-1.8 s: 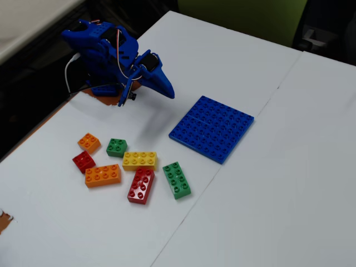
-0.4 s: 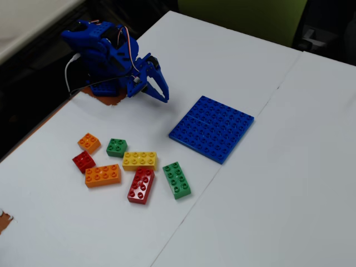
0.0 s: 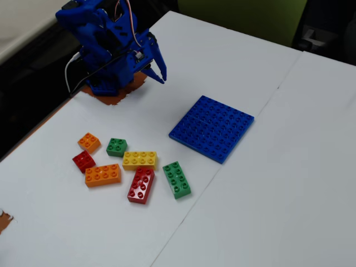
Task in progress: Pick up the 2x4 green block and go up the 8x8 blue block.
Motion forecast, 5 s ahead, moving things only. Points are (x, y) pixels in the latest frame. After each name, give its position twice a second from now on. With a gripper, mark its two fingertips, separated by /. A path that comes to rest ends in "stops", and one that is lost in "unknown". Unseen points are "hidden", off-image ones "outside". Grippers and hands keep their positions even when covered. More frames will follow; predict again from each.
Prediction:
green 2x4 block: (177, 180) (177, 180) (177, 180) (177, 180) (177, 180) (177, 180) (176, 183) (170, 156) (177, 99) (210, 77) (215, 96)
gripper: (165, 83)/(165, 83) (164, 101)/(165, 101) (171, 149)/(188, 141) (172, 171)/(191, 161) (170, 185)/(188, 174) (167, 187)/(185, 176) (168, 191)/(183, 182) (163, 170)/(176, 163) (165, 104)/(176, 96) (210, 78)/(219, 68) (214, 107)/(222, 98)

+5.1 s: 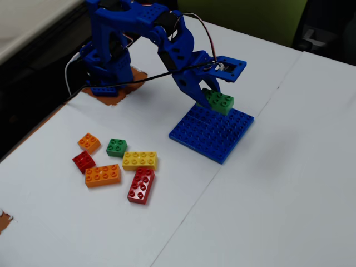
green 2x4 block: (215, 102) (210, 102) (207, 103) (207, 102) (210, 99) (211, 96) (212, 94) stops
gripper: (212, 110)/(219, 100) (206, 110)/(214, 101) (202, 112)/(211, 103) (202, 112)/(211, 103) (206, 108)/(215, 98) (207, 103)/(216, 93) stops

